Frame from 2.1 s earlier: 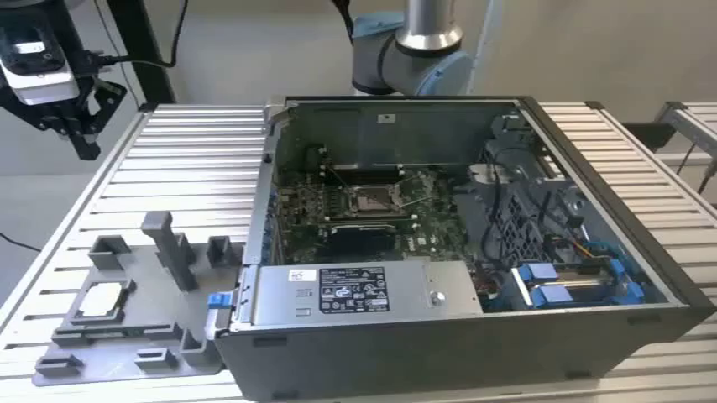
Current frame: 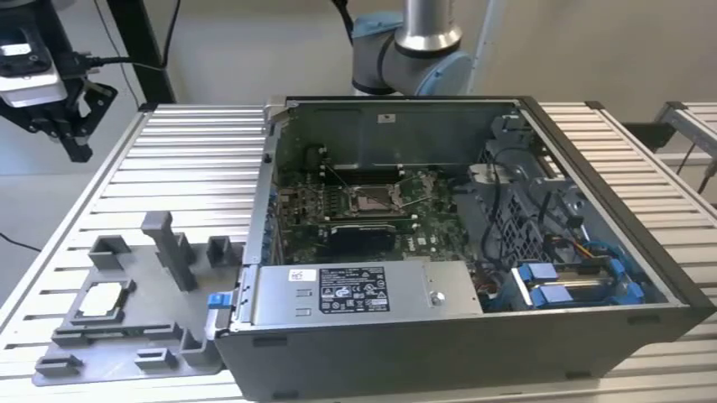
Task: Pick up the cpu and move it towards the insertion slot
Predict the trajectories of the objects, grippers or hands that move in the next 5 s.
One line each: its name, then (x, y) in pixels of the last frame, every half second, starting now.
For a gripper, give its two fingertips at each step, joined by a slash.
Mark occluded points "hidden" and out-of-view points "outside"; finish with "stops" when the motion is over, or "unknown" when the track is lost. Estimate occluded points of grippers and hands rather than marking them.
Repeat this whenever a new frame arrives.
gripper: (77, 153)/(77, 153) (76, 156)/(76, 156) (70, 161)/(70, 161) (65, 166)/(65, 166) (61, 172)/(61, 172) (57, 178)/(57, 178) (52, 187)/(52, 187) (46, 198)/(46, 198) (44, 206)/(44, 206) stops

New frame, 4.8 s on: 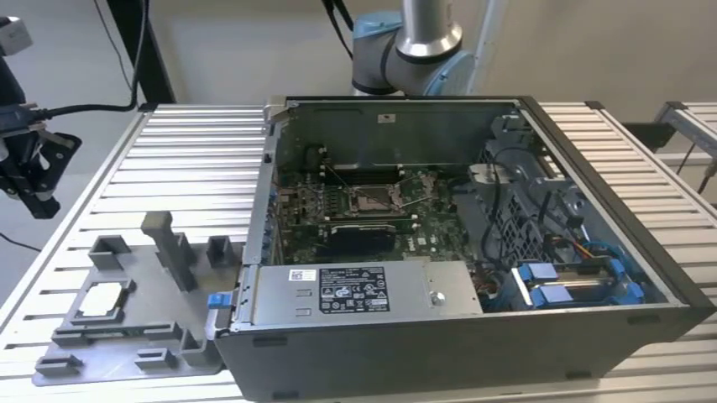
gripper: (43, 210)/(43, 210) (44, 210)/(44, 210) (44, 210)/(44, 210) (83, 202)/outside (83, 202)/outside (83, 202)/outside (85, 204)/outside (86, 208)/outside (90, 211)/(4, 213) (92, 213)/(7, 216) (93, 216)/(9, 218)

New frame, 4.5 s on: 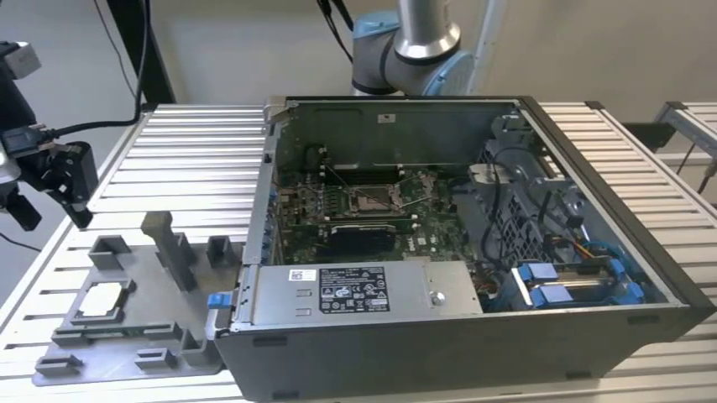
gripper: (92, 213)/(7, 216) (93, 216)/(9, 218) (95, 218)/(12, 221) (97, 220)/(14, 223) (98, 223)/(16, 225) (100, 226)/(19, 229) (103, 231)/(24, 234) (106, 236)/(28, 239) (108, 241)/(32, 244) (110, 247)/(35, 249) (110, 252)/(36, 254)

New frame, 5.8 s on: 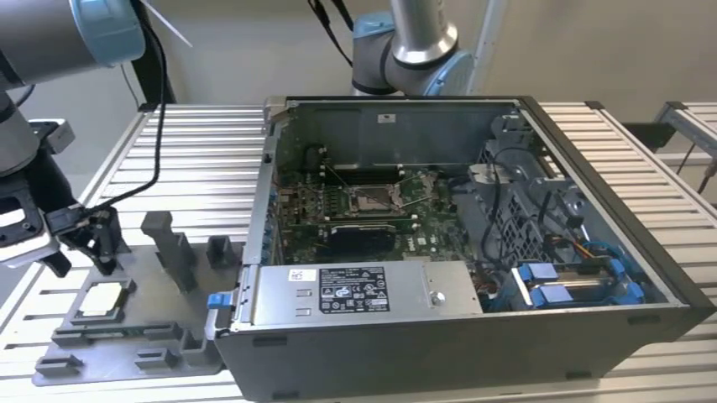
gripper: (112, 262)/(39, 265) (113, 270)/(40, 272) (114, 277)/(42, 279) (116, 281)/(45, 283) (118, 285)/(48, 287) (120, 289)/(51, 291) (122, 291)/(53, 294) (123, 293)/(54, 296) (123, 293)/(54, 296) (93, 300)/(93, 300) (92, 298)/(92, 298)

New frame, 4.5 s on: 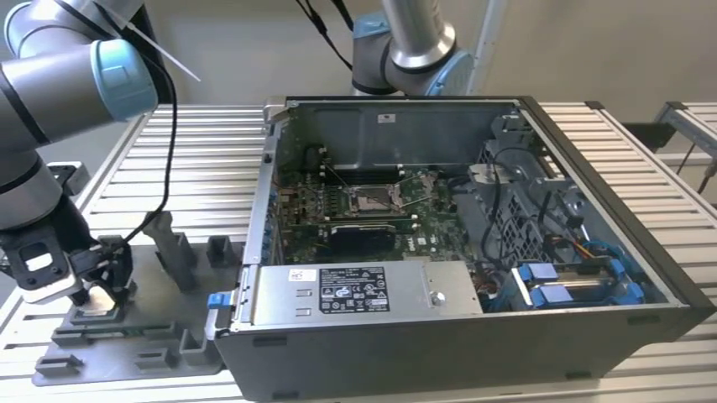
square silver CPU: (101, 299) (96, 294) (89, 287) (81, 279) (72, 270) (63, 261) (52, 248) (40, 235) (29, 222) (15, 205) (7, 197)
gripper: (93, 300)/(93, 300) (92, 298)/(92, 298) (85, 290)/(85, 290) (78, 280)/(78, 280) (70, 269)/(70, 269) (61, 258)/(61, 258) (52, 246)/(52, 246) (42, 233)/(42, 233) (31, 219)/(31, 219) (19, 203)/(19, 203) (9, 190)/(9, 190)

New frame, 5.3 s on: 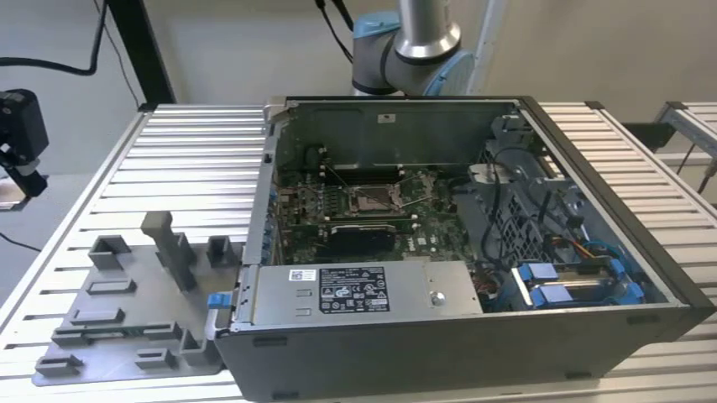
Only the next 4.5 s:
square silver CPU: (5, 194) (17, 193) (31, 192) (47, 190) (63, 188) (80, 186) (96, 185) (109, 184) (120, 184) (133, 183)
gripper: (9, 190)/(9, 190) (14, 190)/(14, 190) (32, 190)/(32, 190) (51, 188)/(51, 188) (67, 186)/(67, 186) (84, 184)/(84, 184) (99, 183)/(99, 183) (110, 183)/(110, 183) (123, 182)/(123, 182) (138, 182)/(138, 182)

